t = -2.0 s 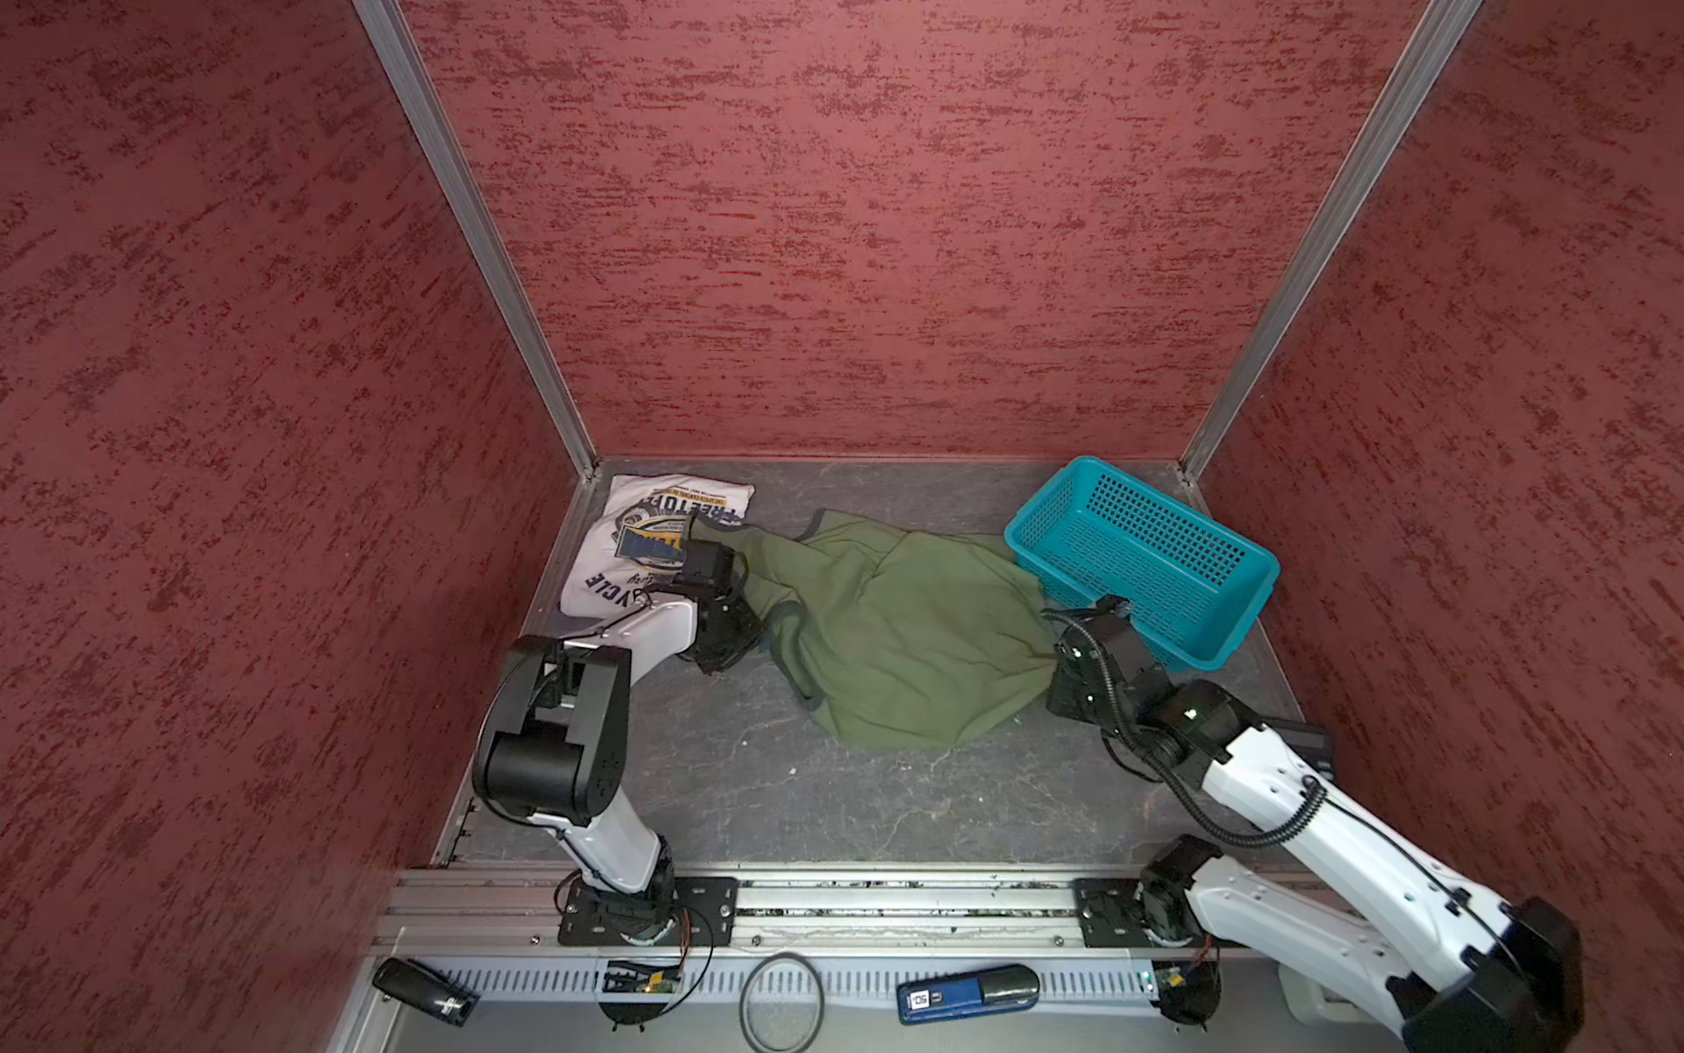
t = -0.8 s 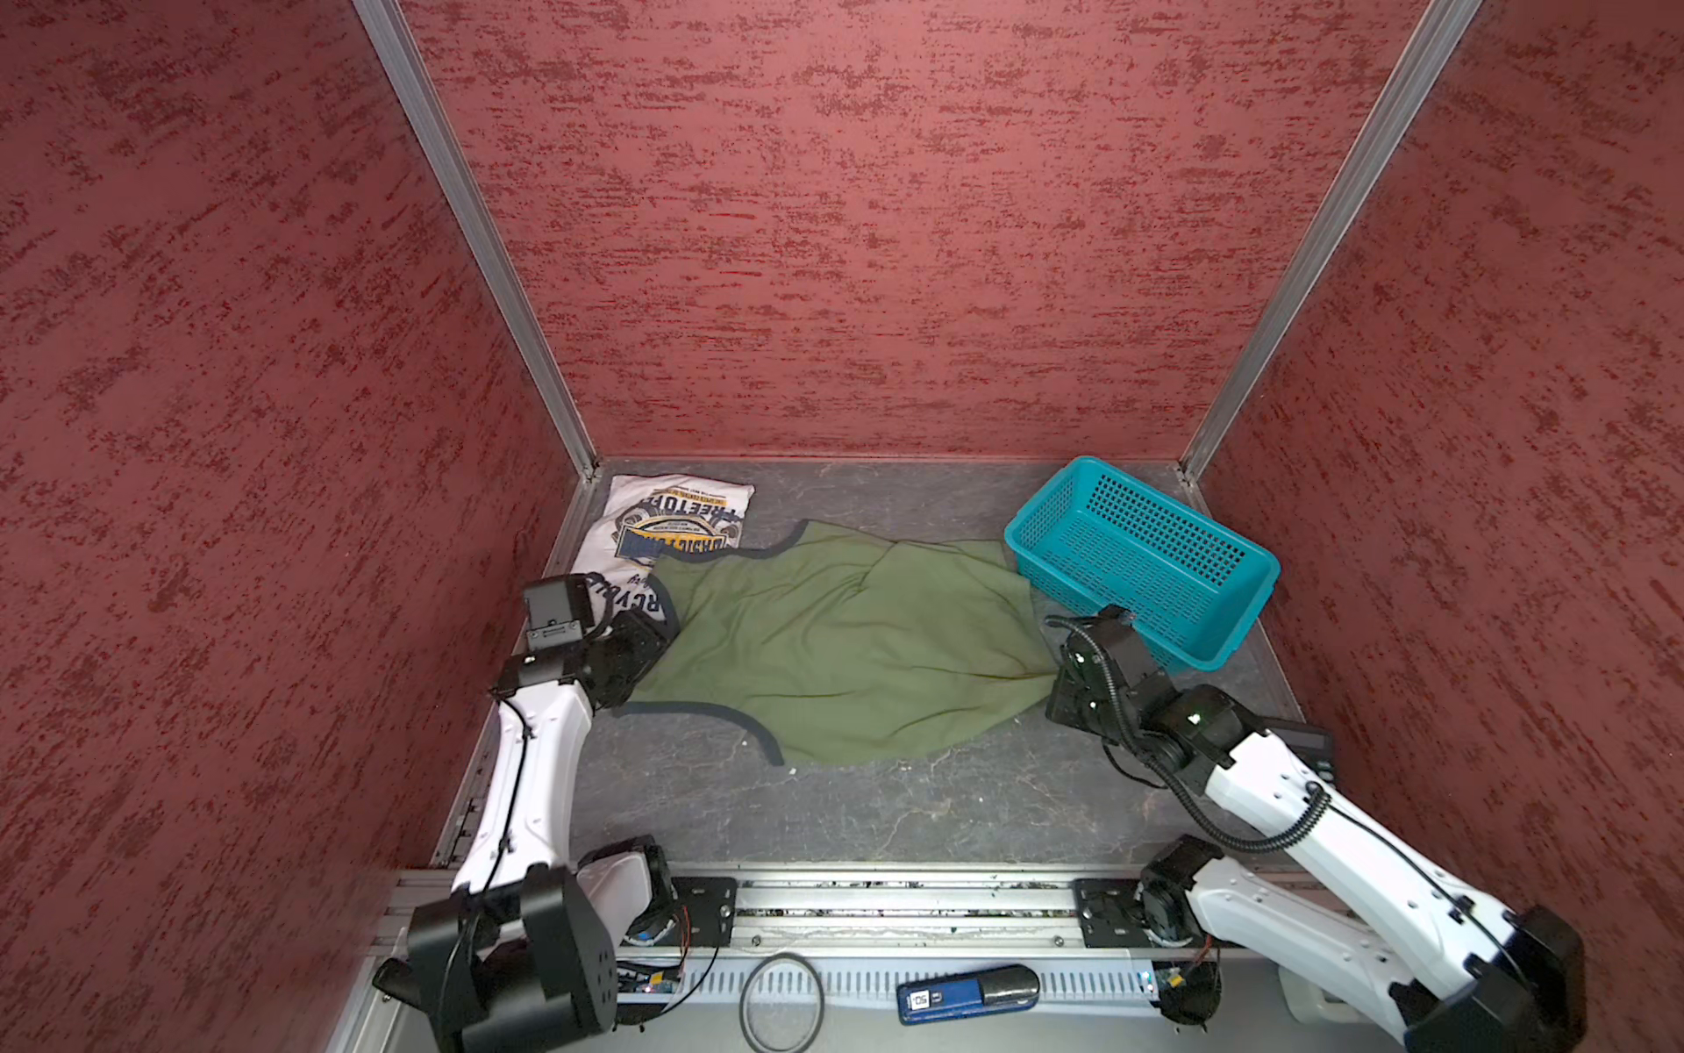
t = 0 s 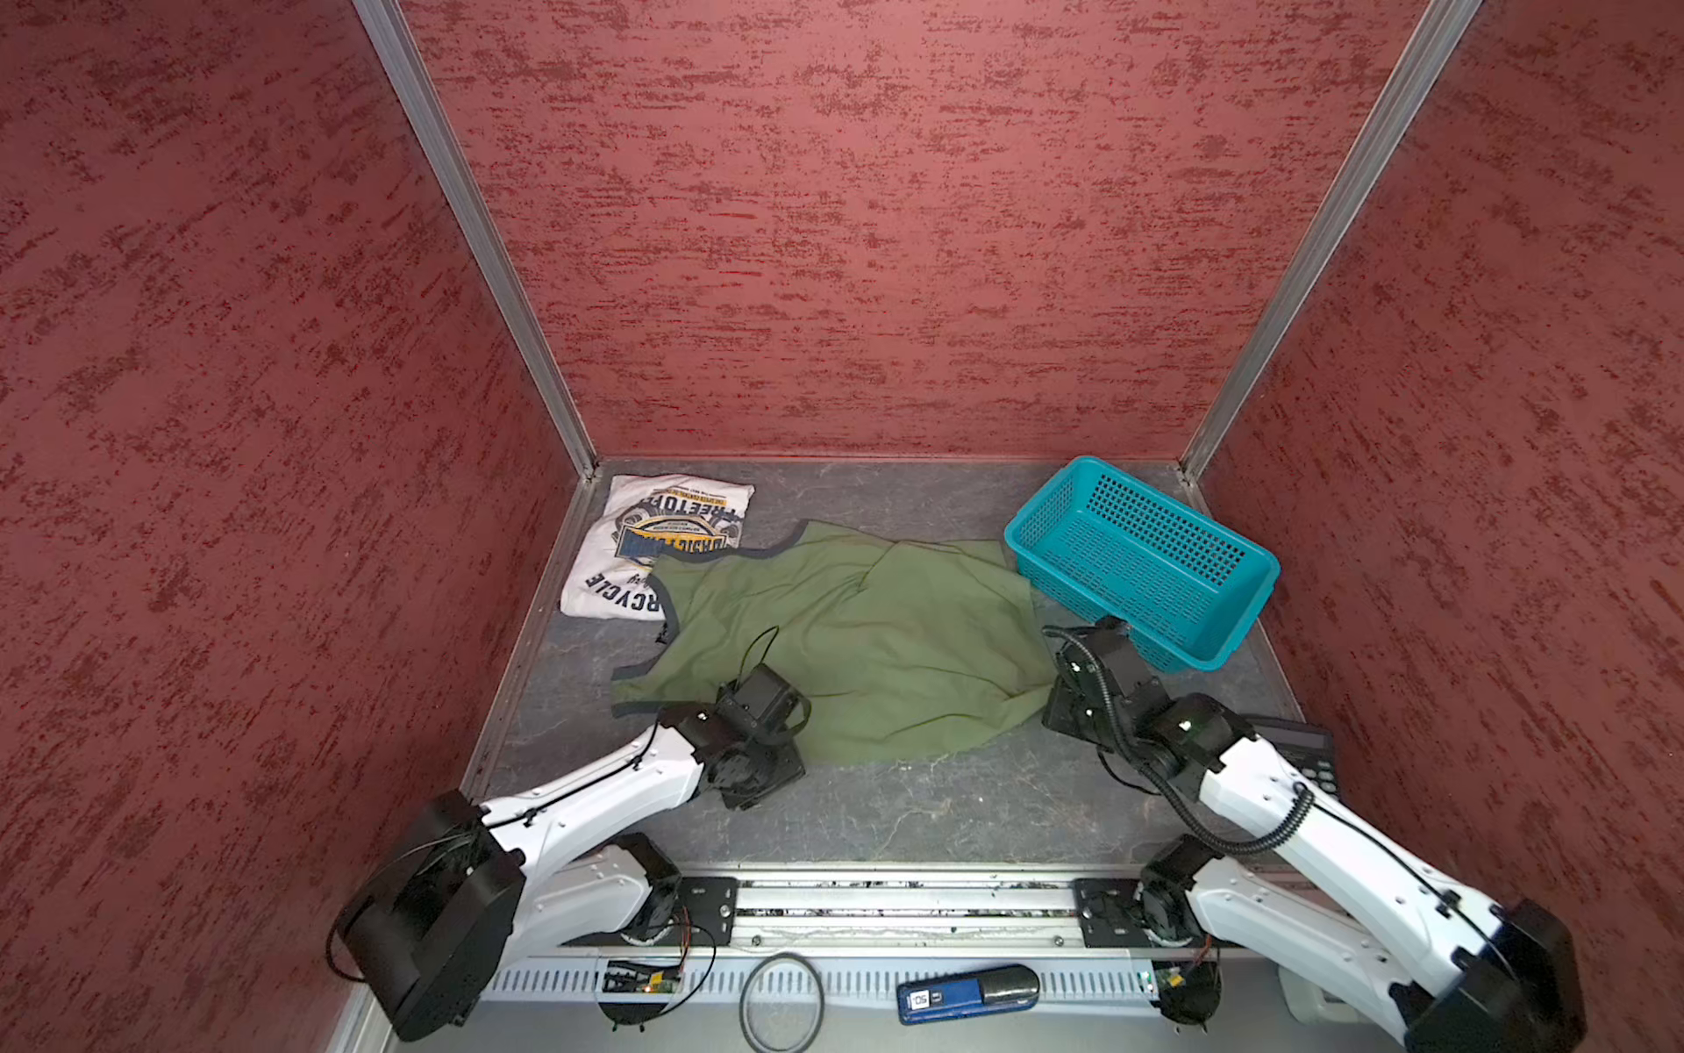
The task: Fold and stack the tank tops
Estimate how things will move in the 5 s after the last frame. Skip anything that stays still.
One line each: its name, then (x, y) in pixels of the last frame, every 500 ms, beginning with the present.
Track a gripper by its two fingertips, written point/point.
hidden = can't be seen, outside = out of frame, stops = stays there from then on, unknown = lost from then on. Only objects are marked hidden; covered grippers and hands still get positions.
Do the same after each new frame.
olive green tank top: (855, 640) (855, 640) (855, 637) (870, 662) (881, 682) stops
teal plastic basket: (1139, 558) (1139, 558) (1139, 558) (1139, 558) (1143, 555) (1160, 542) (1169, 535) stops
robot's left gripper: (770, 785)/(798, 769) (775, 762)/(780, 760) (763, 755)/(766, 753) (741, 783)/(786, 759) (780, 657)/(824, 634) (764, 679)/(807, 653) (747, 681)/(788, 652) stops
robot's right gripper: (1056, 700)/(1056, 700) (1062, 715)/(1062, 715) (1072, 715)/(1072, 715) (1050, 732)/(1090, 755) (1002, 618)/(1040, 628) (997, 551)/(1029, 558) (997, 540)/(1026, 547) (995, 574)/(1005, 577) (996, 553)/(1011, 556) (993, 571)/(1002, 573) (997, 557)/(997, 557)

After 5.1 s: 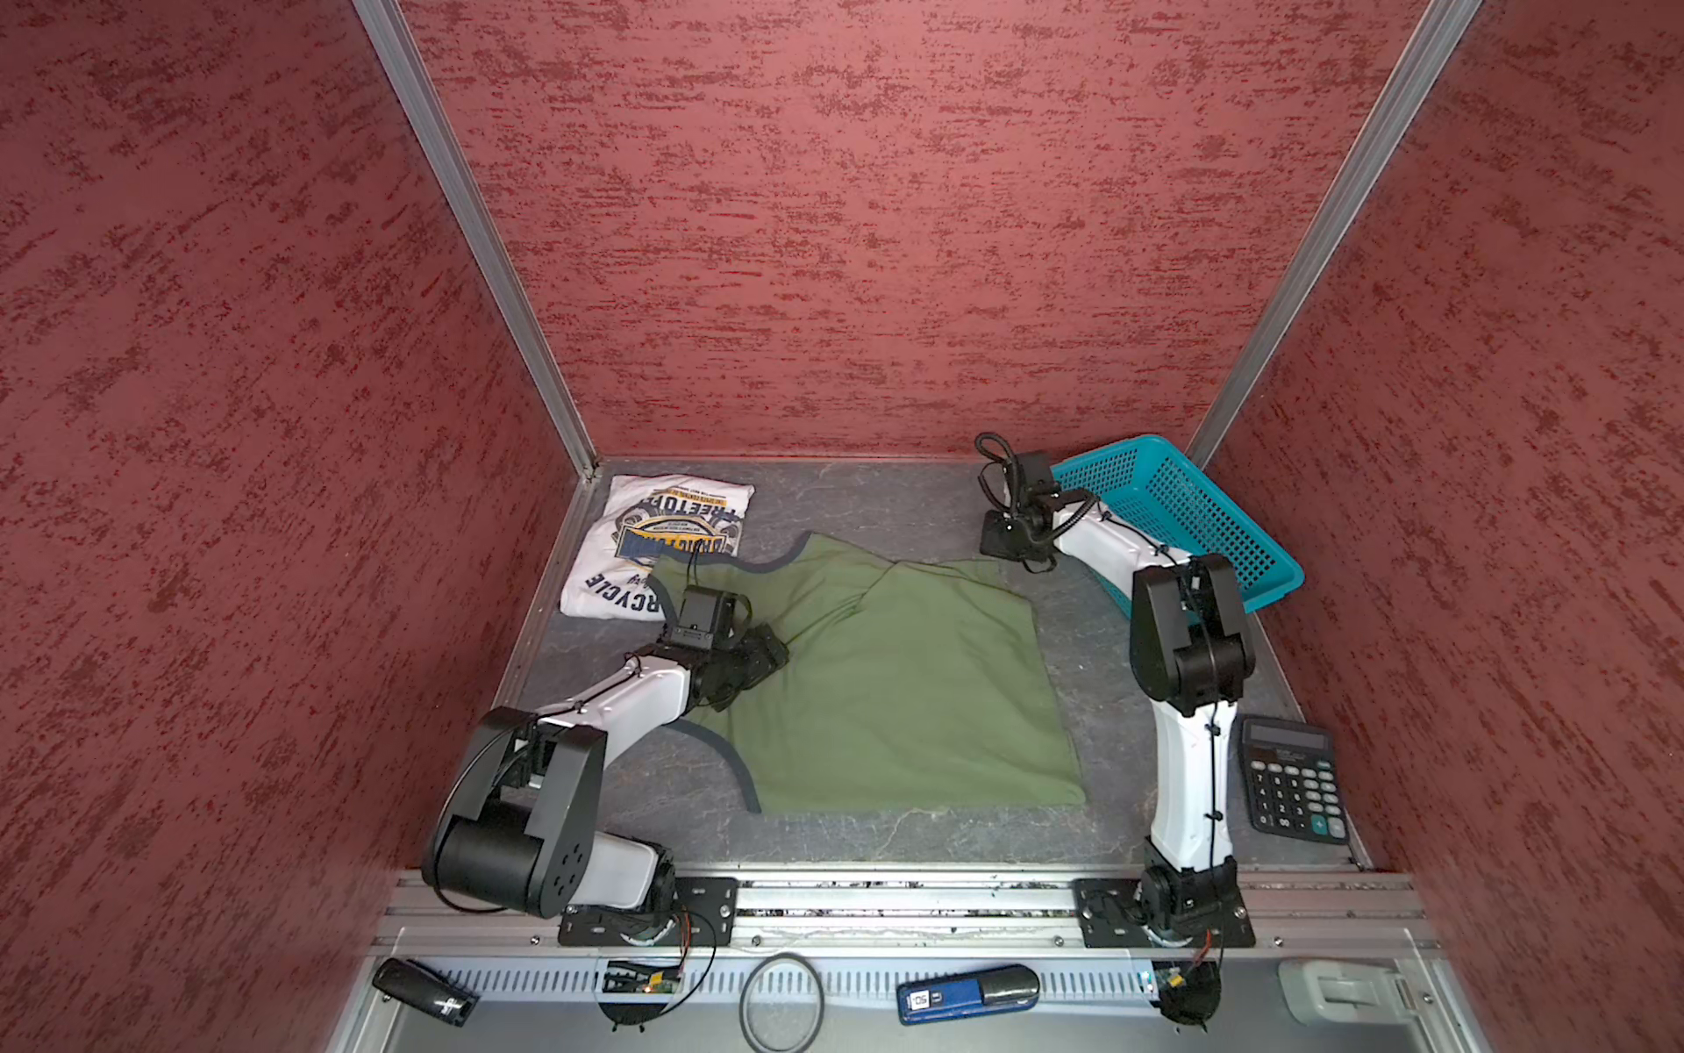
robot's left gripper: (744, 683)/(785, 653) (744, 682)/(786, 653) (744, 682)/(786, 653) (745, 682)/(786, 652) (745, 680)/(787, 650) (773, 558)/(818, 533) (792, 540)/(825, 527) (811, 531)/(815, 529) (785, 514)/(787, 513) stops
robot's right gripper: (999, 545)/(999, 545) (999, 541)/(1011, 543) (983, 568)/(999, 571) (993, 564)/(993, 564) (1018, 499)/(1018, 499) (1015, 524)/(1015, 524) (1013, 543)/(1013, 543) (1017, 541)/(1017, 541) (1029, 511)/(1029, 511) (1034, 504)/(1034, 504) (1038, 535)/(1038, 535)

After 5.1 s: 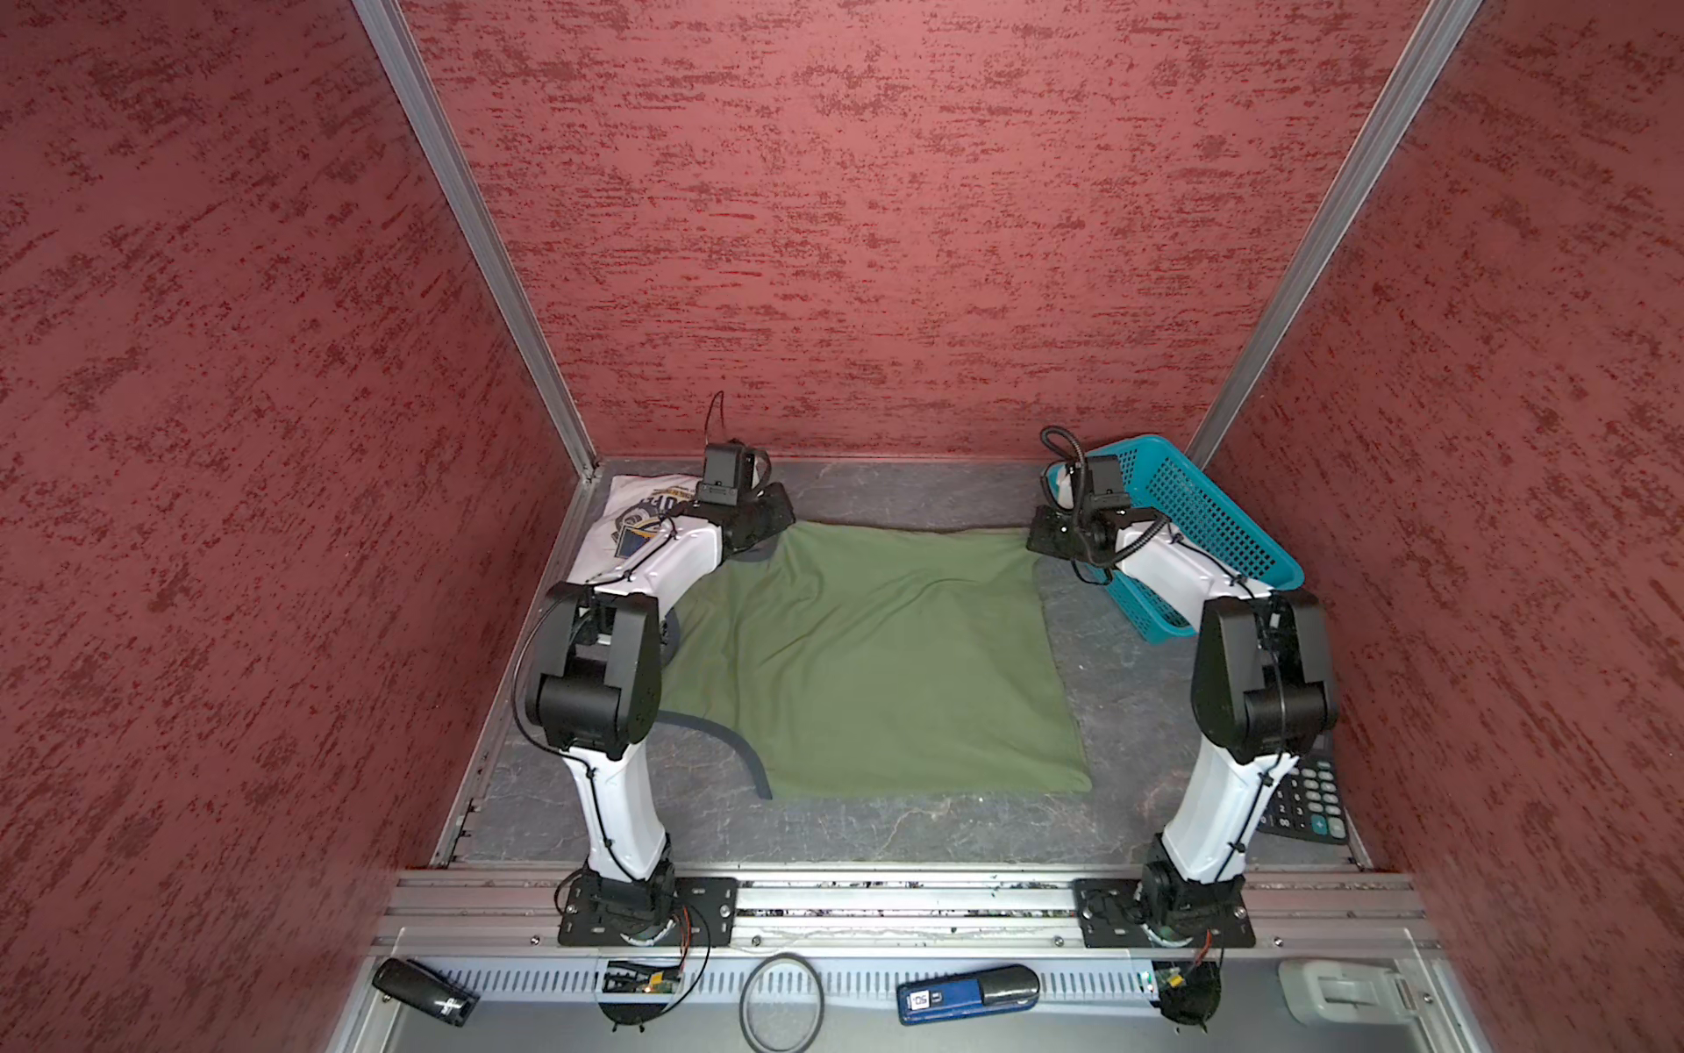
robot's left gripper: (784, 511)/(786, 510) (785, 471)/(787, 470) (792, 485)/(794, 484) (790, 513)/(792, 512) (787, 566)/(795, 564) (770, 574)/(800, 563) (787, 608)/(805, 601) (791, 607)/(792, 606) (779, 589)/(780, 589) stops
robot's right gripper: (1039, 535)/(1039, 535) (1040, 496)/(1040, 496) (1040, 501)/(1040, 501) (1047, 536)/(1047, 536) (1046, 587)/(1052, 589) (1039, 579)/(1065, 590) (1030, 576)/(1054, 586) (1039, 587)/(1039, 587) (1045, 579)/(1052, 582) (1035, 591)/(1045, 596) (1032, 602)/(1040, 606)

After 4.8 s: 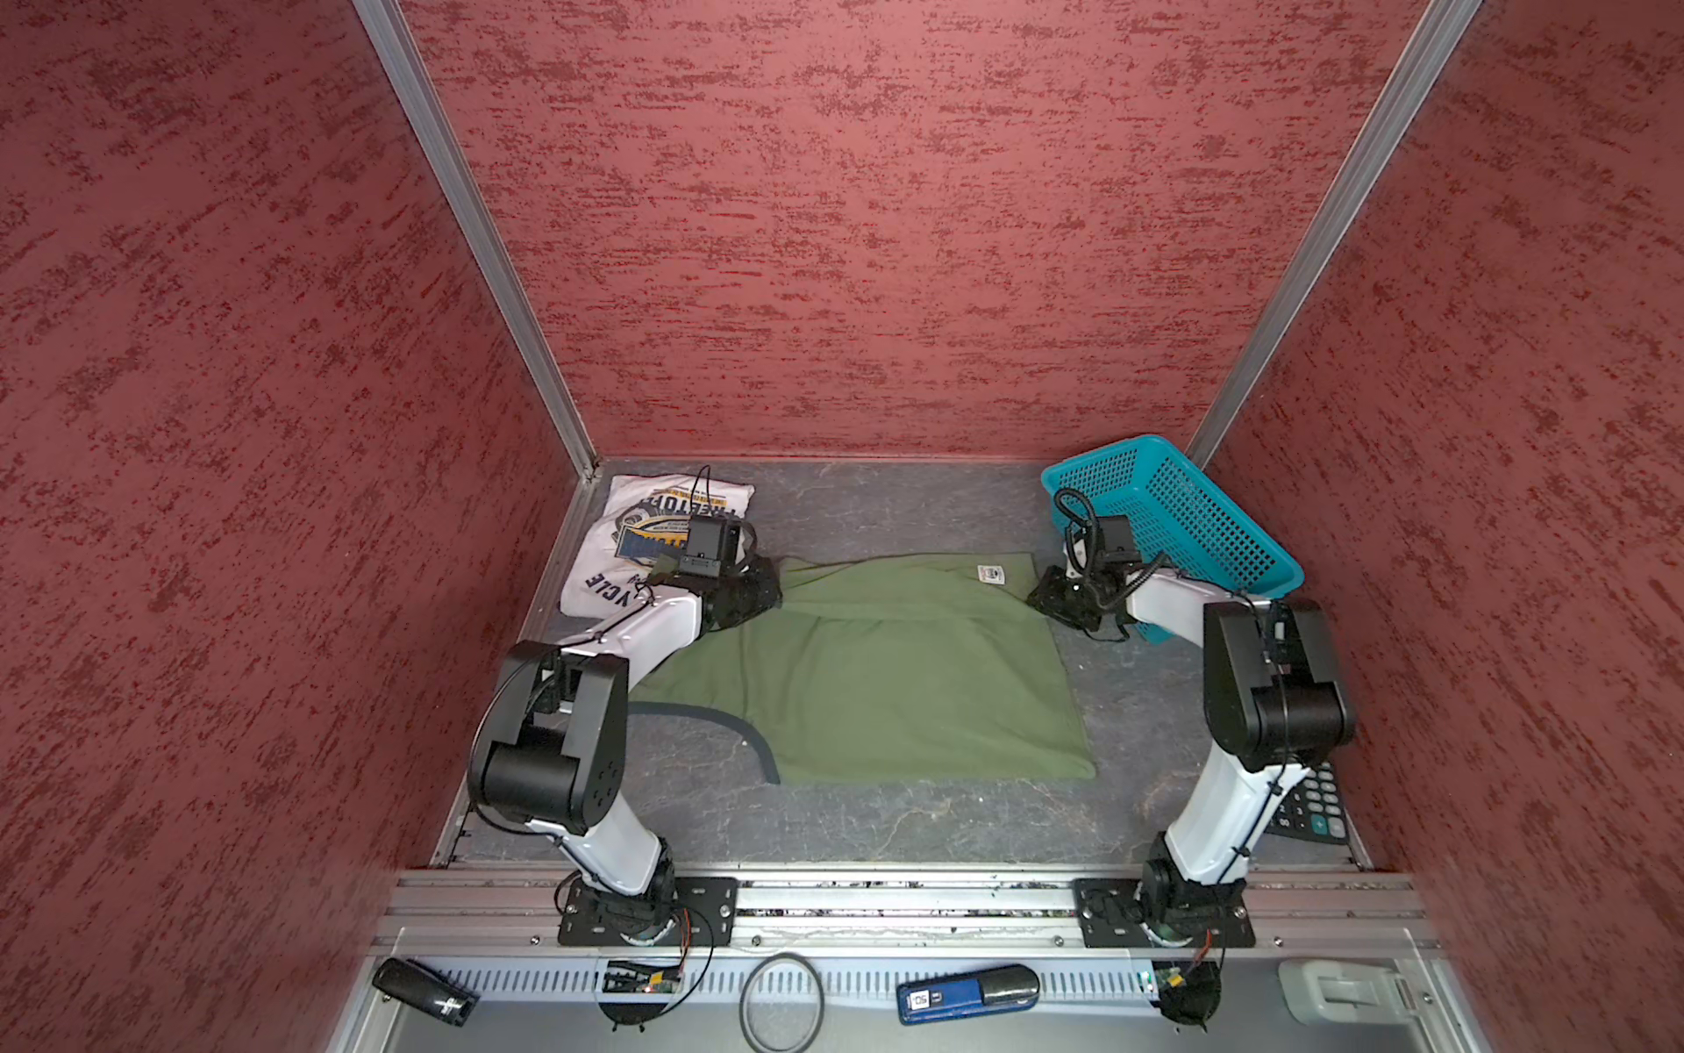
robot's left gripper: (775, 590)/(776, 590) (774, 589)/(774, 588) (772, 522)/(772, 522) (780, 504)/(781, 503) (780, 565)/(781, 565) (767, 617)/(787, 603) (809, 582)/(834, 569) (813, 637)/(841, 623) (713, 583)/(746, 557) (683, 592)/(712, 565) (680, 556)/(692, 545)
robot's right gripper: (1029, 599)/(1045, 607) (1036, 597)/(1036, 597) (1044, 511)/(1044, 511) (1041, 500)/(1041, 500) (1050, 565)/(1050, 565) (1046, 581)/(1065, 591) (993, 567)/(1017, 576) (1017, 612)/(1042, 623) stops

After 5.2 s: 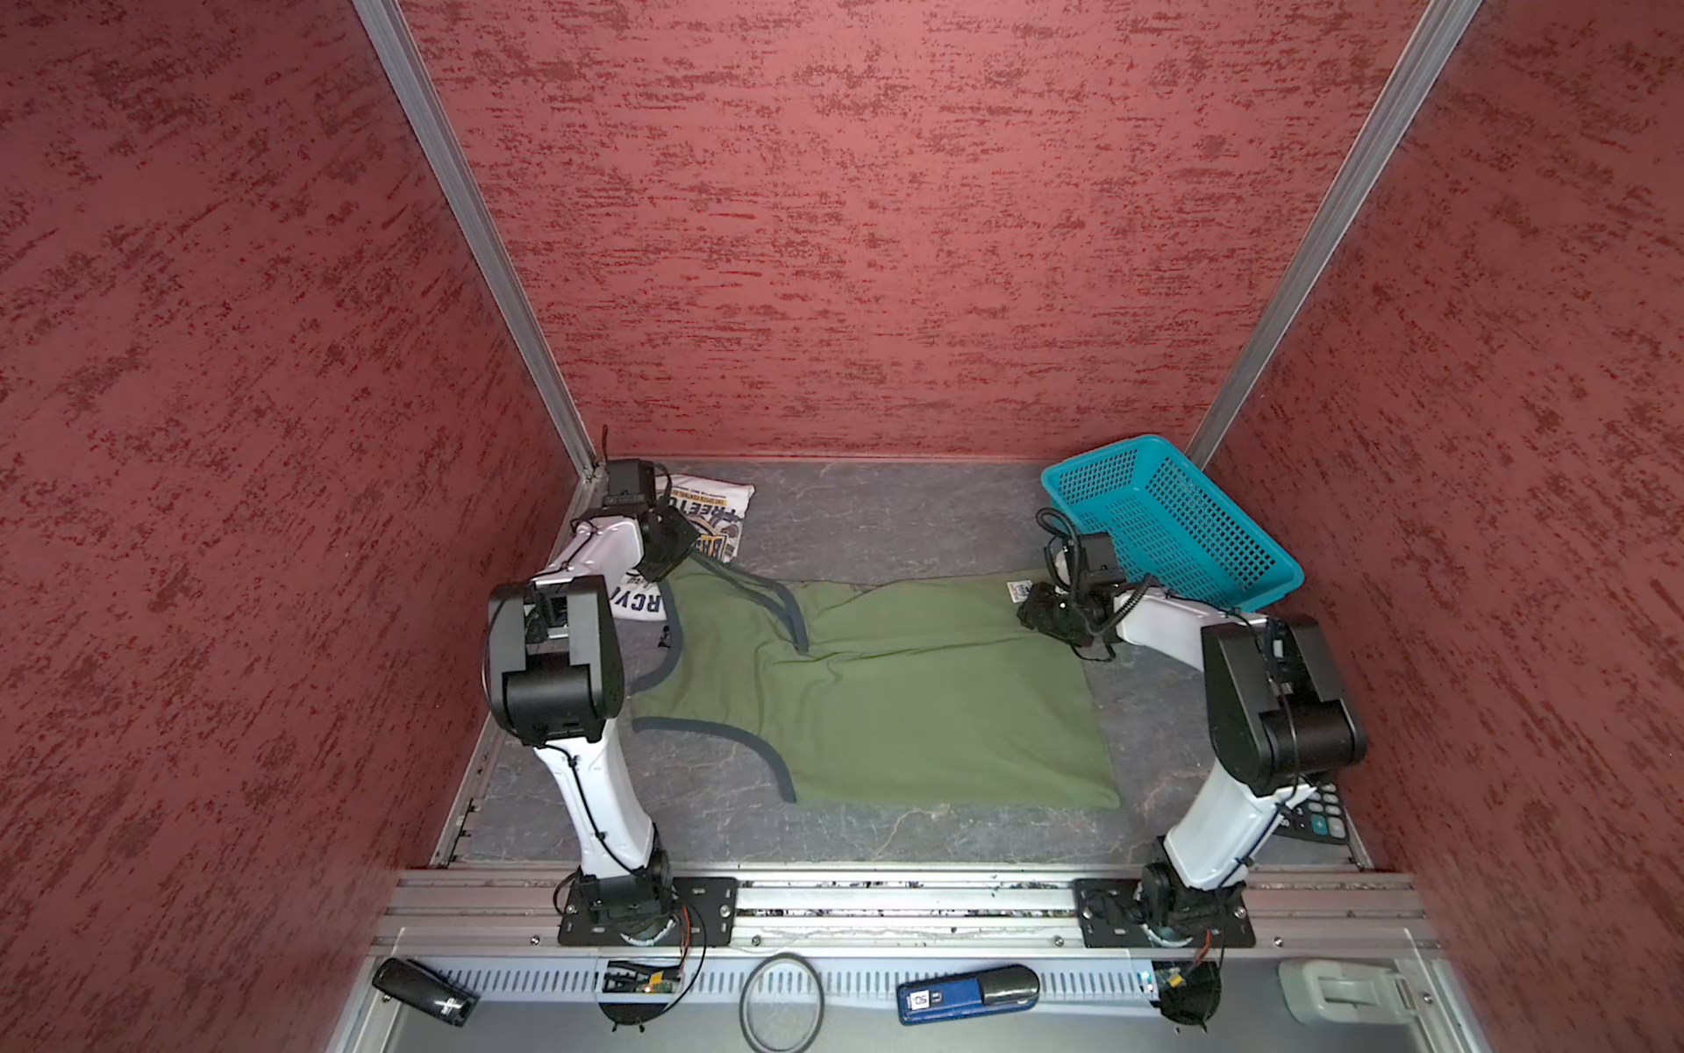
robot's left gripper: (684, 549)/(684, 548) (671, 550)/(672, 549) (670, 569)/(671, 568) (671, 589)/(674, 585) (681, 593)/(684, 589) (673, 573)/(676, 568) (665, 559)/(668, 554) (655, 582)/(672, 555) (661, 623)/(695, 585) (749, 786)/(787, 771) (776, 804)/(804, 791)
robot's right gripper: (1022, 613)/(1048, 624) (1027, 612)/(1054, 623) (1027, 610)/(1058, 621) (853, 609)/(887, 602) (808, 625)/(838, 617) (816, 622)/(816, 622) (810, 629)/(810, 629) (800, 643)/(823, 635) (918, 645)/(956, 638) (1045, 734)/(1082, 751) (1088, 769)/(1116, 794)

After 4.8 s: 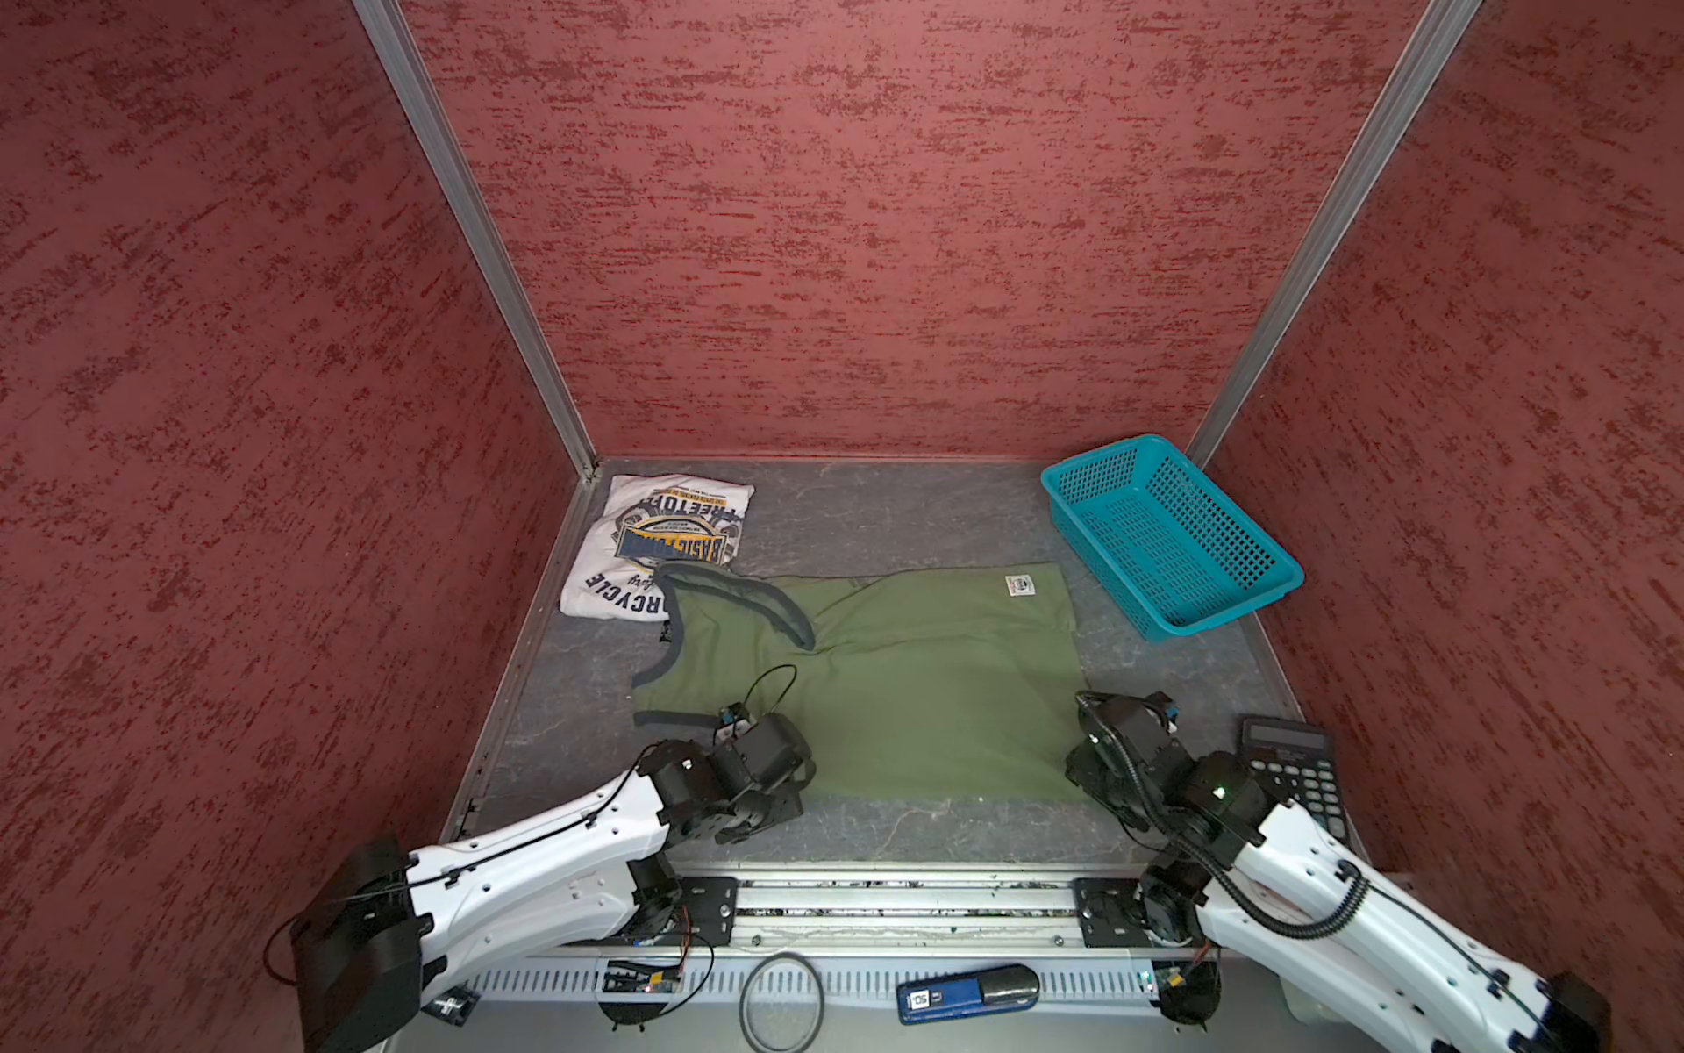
olive green tank top: (884, 682) (884, 682) (884, 680) (884, 673) (883, 658) (880, 647) stops
robot's left gripper: (764, 812)/(796, 798) (786, 793)/(809, 782) (793, 790)/(808, 781) (809, 762)/(812, 761) (816, 719)/(819, 718) (809, 664)/(811, 662) (801, 656)/(804, 655) (779, 667)/(814, 645) (824, 659)/(860, 646) (814, 672)/(856, 656) (661, 756)/(688, 716)
robot's right gripper: (1070, 760)/(1099, 783) (1098, 786)/(1122, 808) (1092, 782)/(1115, 803) (1101, 787)/(1101, 787) (1100, 704)/(1100, 704) (1072, 636)/(1072, 636) (1073, 630)/(1073, 630) (1059, 618)/(1085, 631) (984, 630)/(1017, 638) (1015, 640)/(1047, 653) (1018, 638)/(1052, 652)

